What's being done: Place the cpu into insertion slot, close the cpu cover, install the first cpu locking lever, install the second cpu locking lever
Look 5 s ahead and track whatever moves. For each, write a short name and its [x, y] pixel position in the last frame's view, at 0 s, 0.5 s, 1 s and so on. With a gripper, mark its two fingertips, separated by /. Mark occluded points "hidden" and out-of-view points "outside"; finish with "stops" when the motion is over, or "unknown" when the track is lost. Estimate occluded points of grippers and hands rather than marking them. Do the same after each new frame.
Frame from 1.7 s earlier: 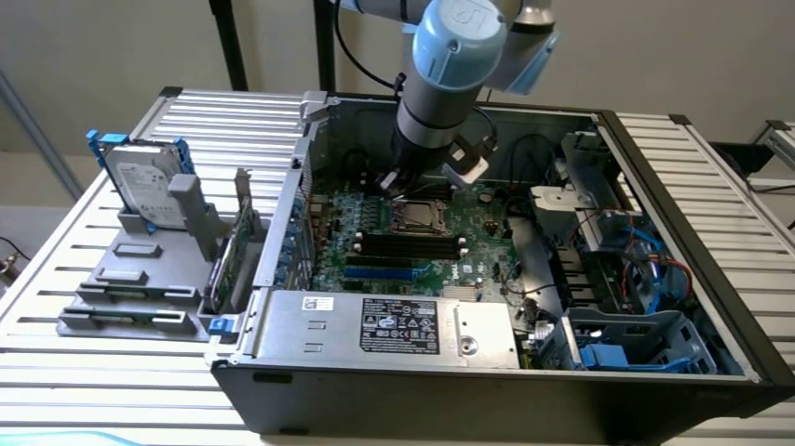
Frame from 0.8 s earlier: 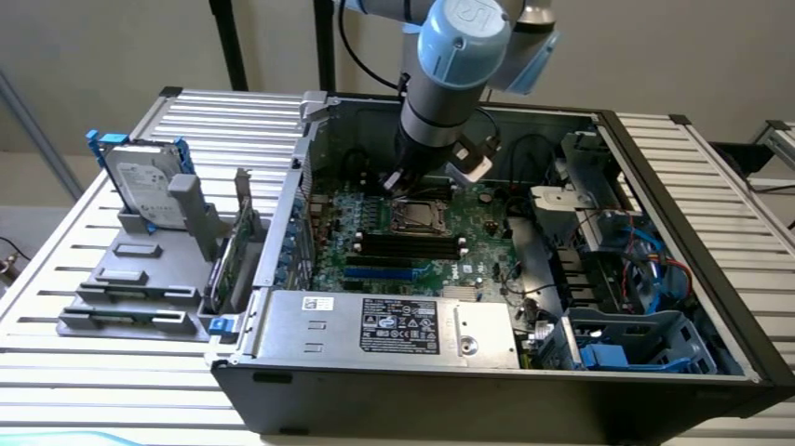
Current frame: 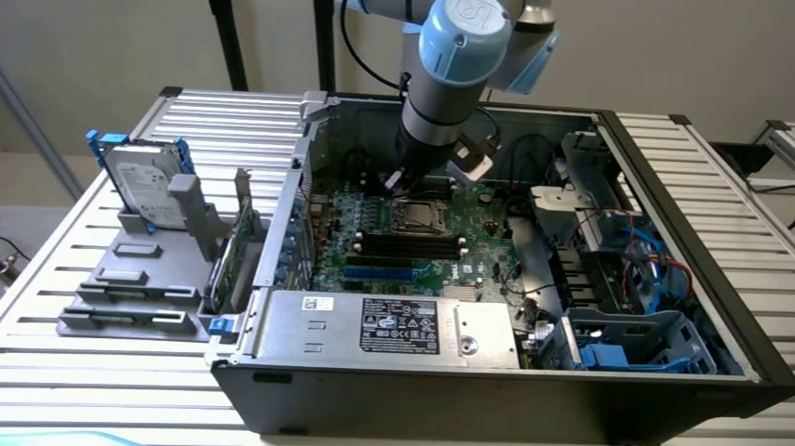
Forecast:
gripper: [406, 194]/[406, 193] [407, 194]/[408, 194] [410, 195]/[411, 195] [414, 195]/[414, 195] [417, 196]/[417, 196] [420, 197]/[420, 197] [423, 198]/[423, 197] stops

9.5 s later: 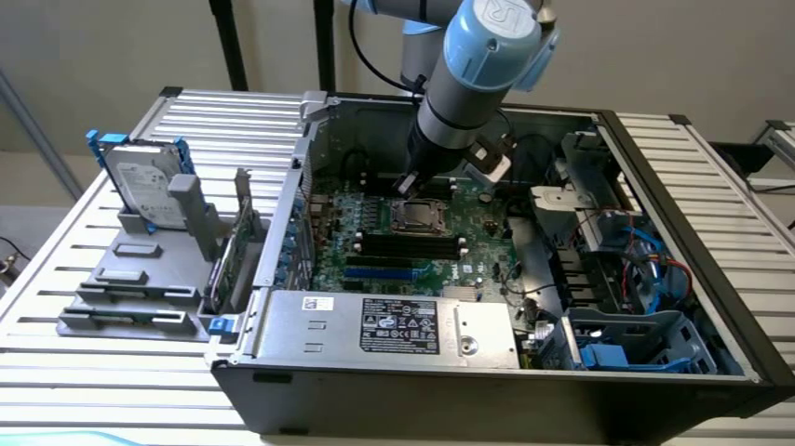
gripper: [413, 194]/[414, 194] [413, 194]/[414, 194] [413, 194]/[413, 194] [414, 196]/[414, 195] [415, 198]/[415, 198] [415, 201]/[415, 201] [413, 203]/[413, 203] [411, 205]/[411, 205] [408, 207]/[409, 207] [405, 209]/[405, 209] [400, 214]/[401, 213]

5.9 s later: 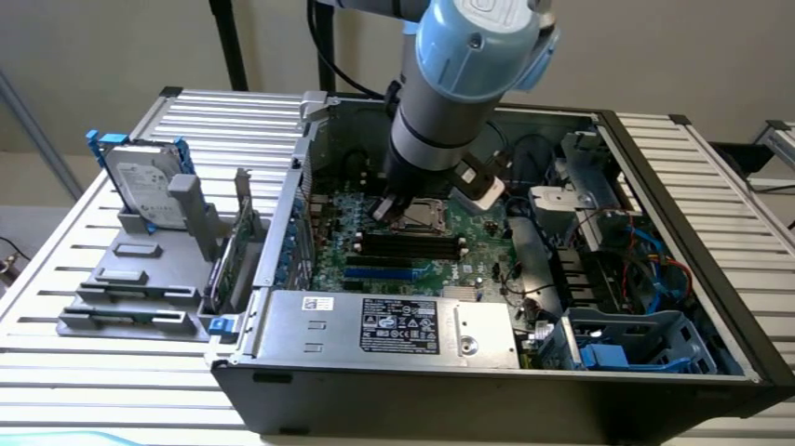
gripper: [395, 216]/[395, 215] [394, 216]/[394, 216] [393, 217]/[394, 216] [391, 218]/[391, 218] [389, 220]/[389, 219] [387, 221]/[387, 221] [386, 222]/[386, 222] stops

